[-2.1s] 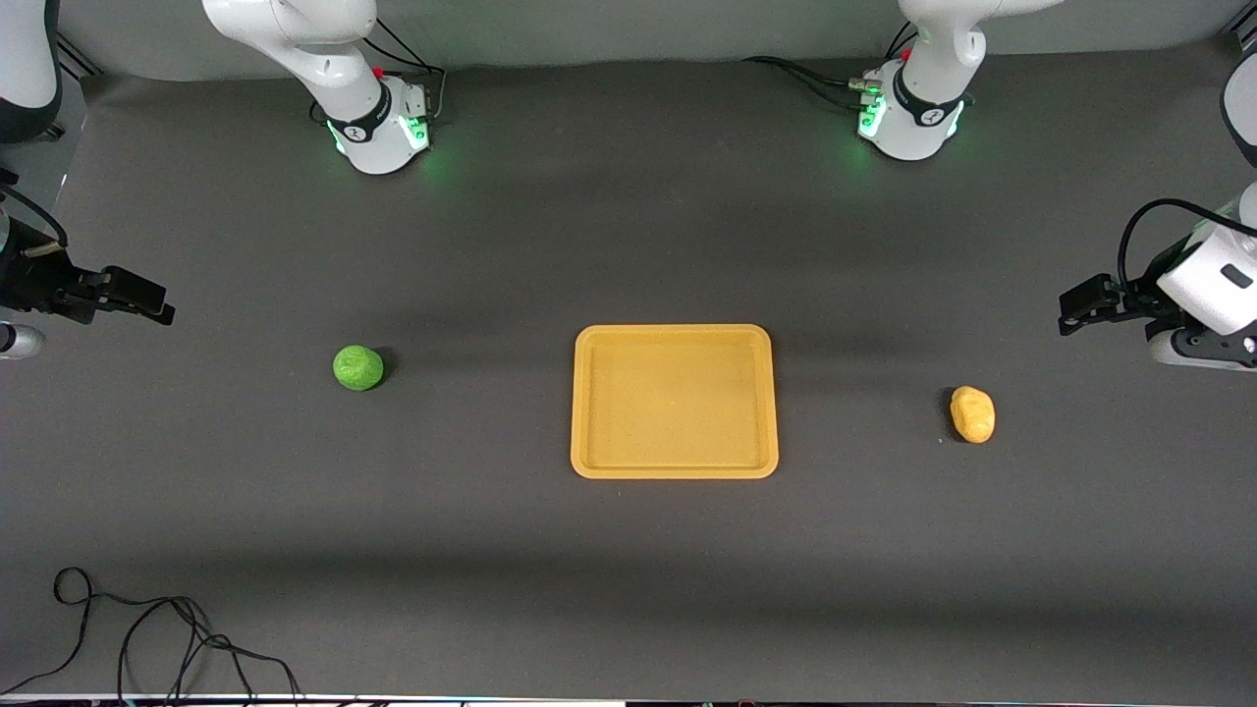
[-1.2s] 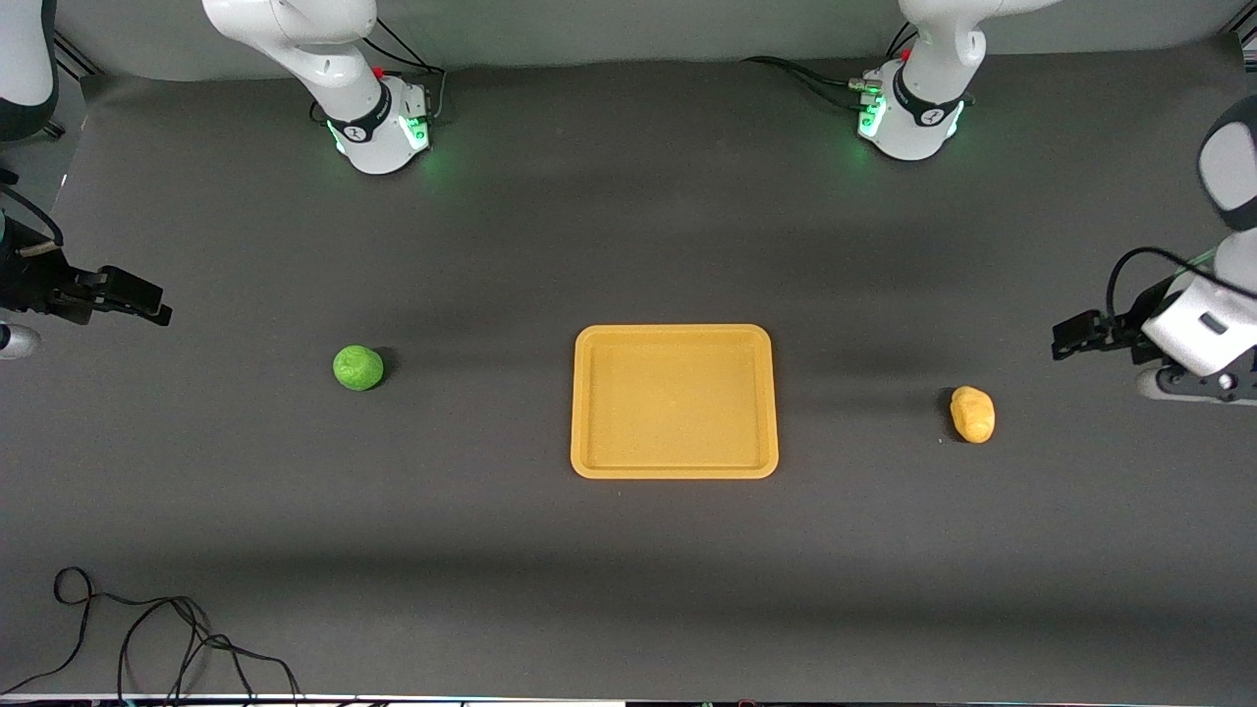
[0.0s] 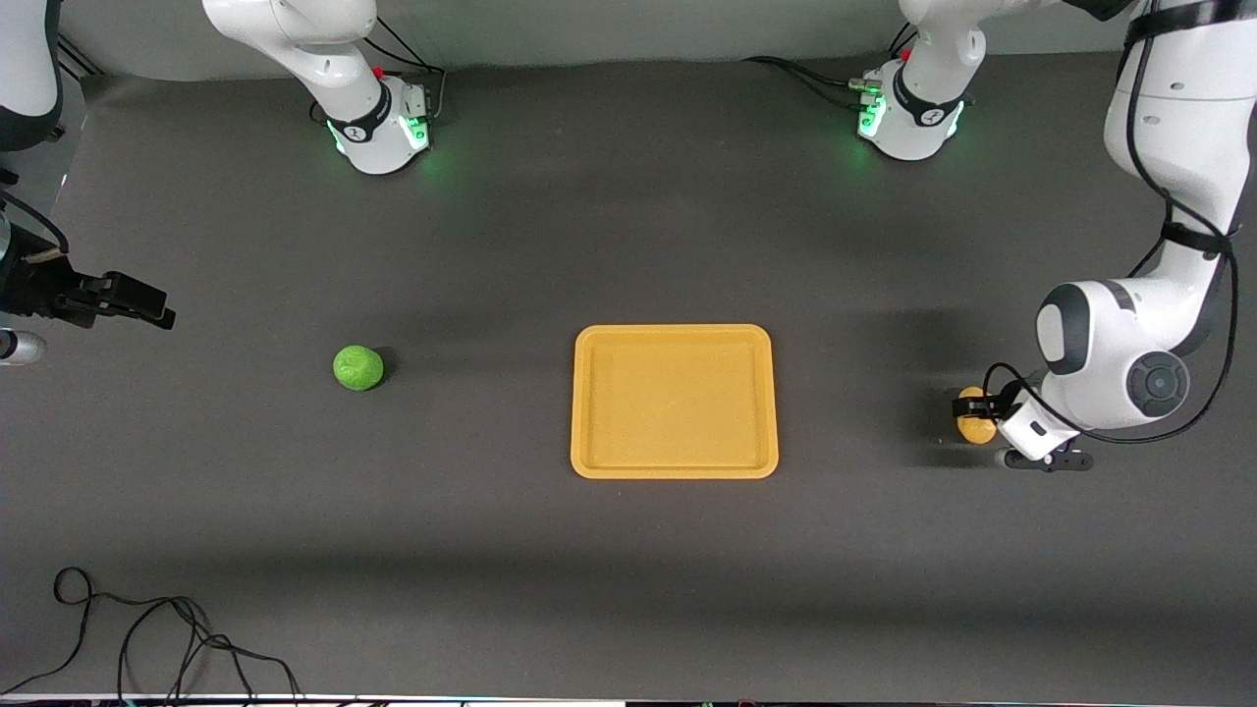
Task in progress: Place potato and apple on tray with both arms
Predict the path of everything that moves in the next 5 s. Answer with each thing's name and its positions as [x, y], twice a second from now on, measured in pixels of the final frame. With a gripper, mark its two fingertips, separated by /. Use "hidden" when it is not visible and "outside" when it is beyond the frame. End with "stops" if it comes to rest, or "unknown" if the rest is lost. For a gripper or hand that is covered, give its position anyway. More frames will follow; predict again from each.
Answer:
green apple: [357, 367] [357, 367] [357, 367] [357, 367] [357, 367] [357, 367] [357, 367] [357, 367] [402, 374] [459, 383] [517, 390]
yellow potato: [974, 414] [984, 414] [879, 418] hidden hidden hidden hidden [744, 393] stops
robot's left gripper: [957, 411]/[997, 412] [966, 413]/[999, 413] [859, 421]/[895, 412] [749, 394]/[782, 386] [733, 393]/[765, 385] [724, 398]/[775, 387] [789, 419]/[847, 403] [987, 387]/[1061, 382] [1056, 348]/[1135, 353] stops
robot's right gripper: [96, 320]/[169, 322] [91, 321]/[164, 322] [93, 318]/[166, 320] [106, 299]/[176, 300] [203, 279]/[269, 272] [275, 341]/[332, 331] [321, 384]/[371, 376] [336, 374]/[382, 367] [320, 385]/[360, 379] [274, 390]/[327, 391] [510, 390]/[560, 394]

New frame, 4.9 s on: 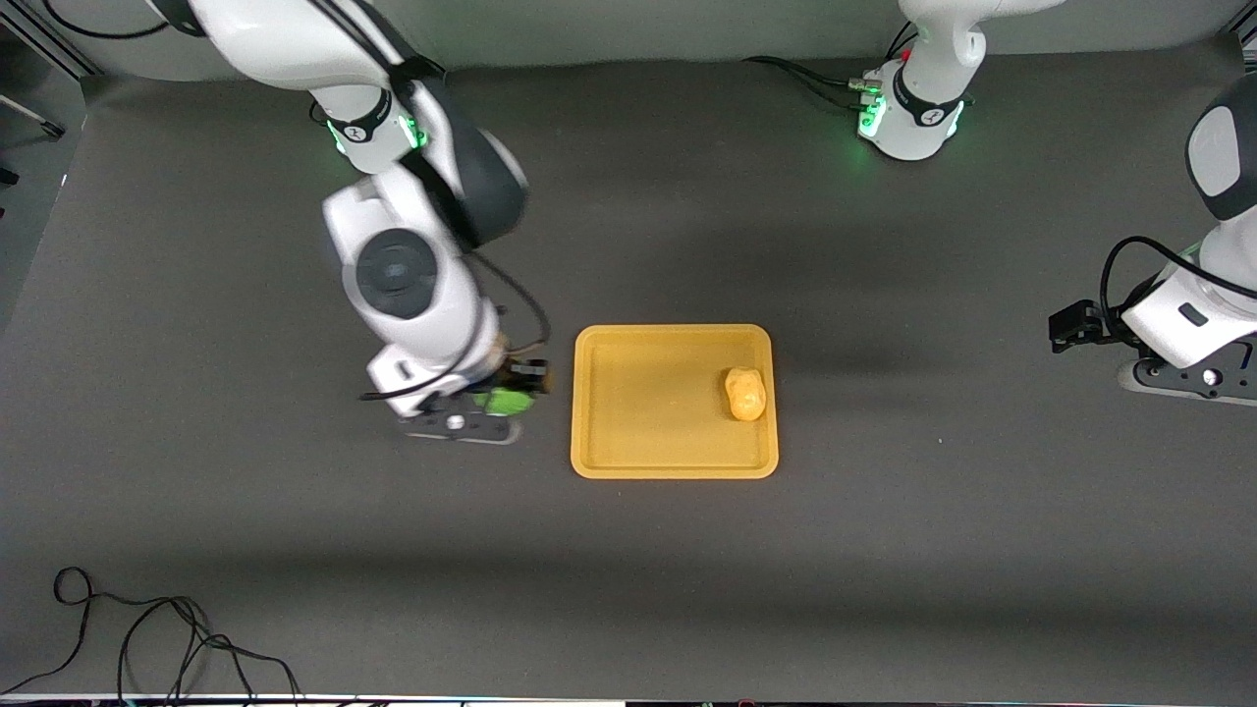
green apple: [507, 391] [563, 389] [620, 387] [664, 387] [670, 393] stops
robot's left gripper: [1058, 346]/[1138, 354] [1059, 346]/[1138, 354] [1059, 345]/[1139, 354] [1059, 345]/[1139, 354] [1059, 345]/[1139, 354] [1059, 345]/[1138, 354] [1059, 345]/[1138, 354] [1059, 345]/[1138, 354] [1065, 349]/[1144, 357] [1078, 335]/[1157, 342] [1080, 322]/[1161, 326]
robot's right gripper: [474, 387]/[525, 391] [613, 391]/[662, 396] [645, 379]/[687, 383] [635, 386]/[675, 390] [648, 394]/[689, 398] [646, 395]/[686, 399] [643, 394]/[694, 399] [626, 389]/[685, 396] [434, 387]/[504, 405] [214, 359]/[288, 370] [135, 326]/[204, 332]

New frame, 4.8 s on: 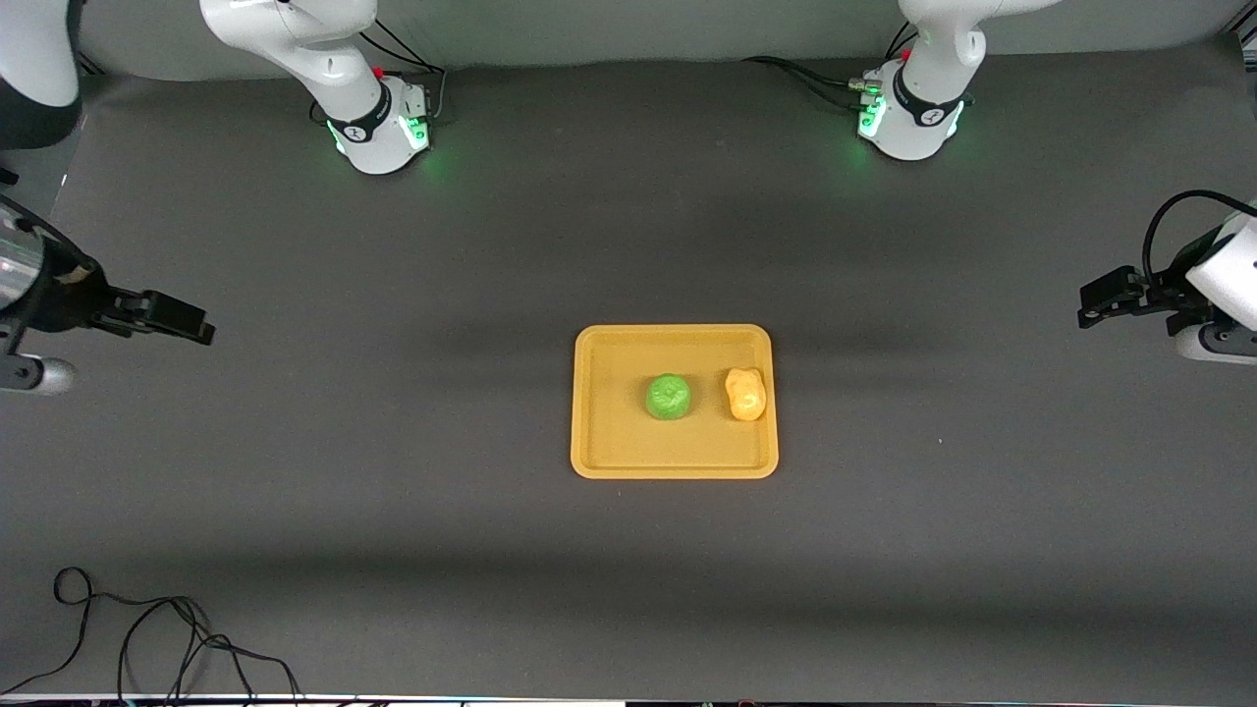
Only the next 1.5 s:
robot's right gripper: [135, 329]/[208, 336] [134, 326]/[200, 334] [103, 337]/[169, 346] [98, 338]/[170, 337]

